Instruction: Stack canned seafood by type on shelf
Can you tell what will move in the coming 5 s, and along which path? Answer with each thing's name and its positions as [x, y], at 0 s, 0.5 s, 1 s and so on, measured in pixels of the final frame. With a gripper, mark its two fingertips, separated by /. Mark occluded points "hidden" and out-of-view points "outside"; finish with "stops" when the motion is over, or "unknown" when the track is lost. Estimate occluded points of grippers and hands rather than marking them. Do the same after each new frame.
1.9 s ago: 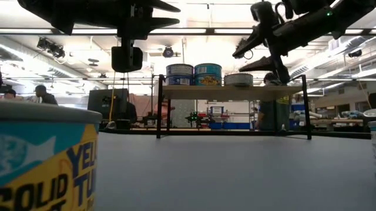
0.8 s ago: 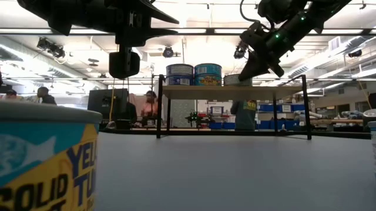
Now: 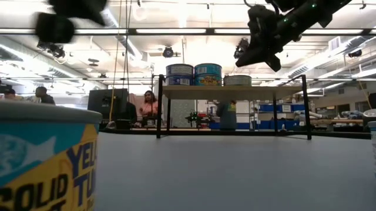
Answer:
green Bumble Bee tuna can: hidden hidden hidden hidden hidden [144, 136] [225, 136] [258, 137] stops
robot's left gripper: [106, 26]/[106, 25] [20, 73]/[20, 73] outside outside [37, 141]/[37, 141] [110, 129]/[110, 129] [201, 91]/[201, 91] [209, 67]/[209, 67] [222, 94]/[222, 94] [241, 105]/[241, 105] [233, 119]/[233, 119]
robot's right gripper: [237, 65]/[237, 65] [242, 33]/[242, 33] [252, 12]/[252, 12] [254, 4]/[254, 4] outside outside outside [285, 30]/[285, 30] [289, 64]/[289, 64] stops

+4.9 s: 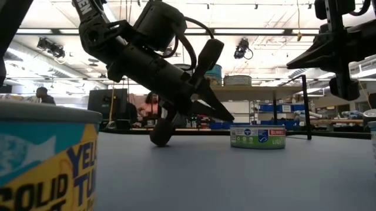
green Bumble Bee tuna can: [258, 137] [258, 137] [258, 137] [257, 137] [254, 129] [253, 127] [253, 127] [252, 127] [248, 126] [244, 111] [240, 62]
robot's left gripper: [233, 120]/[233, 120] [232, 120]/[232, 120] [230, 126]/[230, 126] [227, 132]/[227, 132] [222, 138]/[222, 138] [222, 138]/[222, 138] [222, 138]/[222, 138] [222, 138]/[222, 138] [224, 136]/[224, 136] [215, 111]/[215, 110] [206, 56]/[206, 56]
robot's right gripper: [288, 66]/[288, 66] [288, 66]/[288, 66] [288, 66]/[288, 66] [288, 66]/[288, 66] [293, 68]/[293, 68] [298, 92]/[301, 104] [271, 90]/[287, 125] [255, 107]/[273, 139] [258, 119]/[265, 130] [253, 106]/[259, 118] [246, 58]/[248, 69]

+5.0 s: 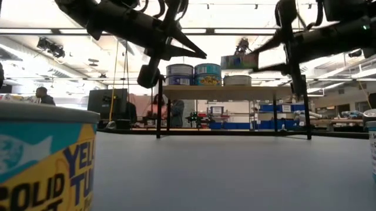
green Bumble Bee tuna can: [240, 62] [238, 63] [237, 65] [236, 65] [236, 65] [236, 64] [237, 65] [238, 67] [239, 68] [237, 70] [236, 72]
robot's right gripper: [246, 58]/[248, 69] [244, 47]/[245, 55] [243, 61]/[246, 68] [239, 61]/[242, 68] [235, 64]/[237, 71] [237, 57]/[241, 68] [236, 56]/[242, 73] [234, 53]/[240, 69] [235, 54]/[240, 70] [233, 51]/[238, 66] [234, 47]/[238, 63]

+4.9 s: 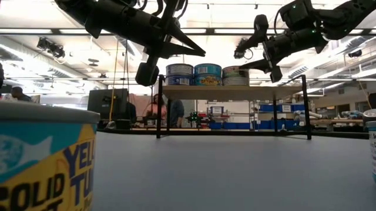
teal tuna can with barcode: [373, 150] [373, 150] [373, 150] [373, 150] [373, 150] [373, 150] [353, 156] [248, 144] [217, 138] stops
robot's left gripper: [205, 53]/[205, 53] [204, 54]/[205, 53] [202, 60]/[202, 60] [178, 42]/[178, 42] outside outside outside outside [174, 16]/[174, 15] [178, 42]/[178, 42] [160, 62]/[160, 62]
robot's right gripper: [234, 51]/[238, 67] [242, 63]/[246, 73] [243, 66]/[243, 66] [294, 37]/[294, 37] outside outside outside [258, 132]/[258, 132] [226, 93]/[226, 93] [232, 63]/[232, 64] [235, 102]/[235, 102]

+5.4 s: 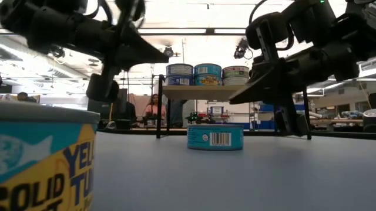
robot's left gripper: [168, 59]/[168, 59] [194, 103]/[194, 102] [199, 120]/[199, 120] [191, 131]/[191, 131] [181, 144]/[181, 144] [179, 146]/[179, 146] stops
robot's right gripper: [231, 101]/[231, 101] [231, 87]/[231, 87] [234, 81]/[234, 81] [235, 80]/[235, 81] [236, 74]/[236, 77] [244, 83]/[249, 108] [237, 95]/[249, 123] [222, 110]/[237, 139] [221, 110]/[237, 140] [221, 108]/[239, 141] [209, 113]/[228, 143]

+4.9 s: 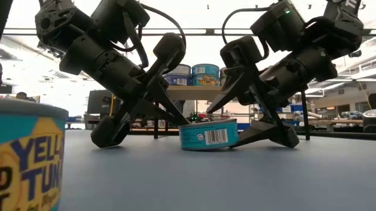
teal tuna can with barcode: [209, 135] [207, 133] [204, 120] [197, 66] [230, 58] [241, 62] [243, 66] [241, 71] [240, 76] [236, 77] [231, 76]
robot's left gripper: [179, 146]/[179, 146] [179, 146]/[179, 146] [184, 122]/[184, 121] [181, 54]/[182, 53] [181, 39]/[181, 38] stops
robot's right gripper: [209, 113]/[228, 147] [212, 118]/[219, 130] [212, 114]/[219, 127] [205, 63]/[209, 75] [243, 53]/[247, 61] [253, 55]/[256, 63] [252, 67]/[255, 75] [251, 74]/[255, 81] [246, 74]/[250, 80] [245, 77]/[248, 83] [232, 64]/[240, 81]

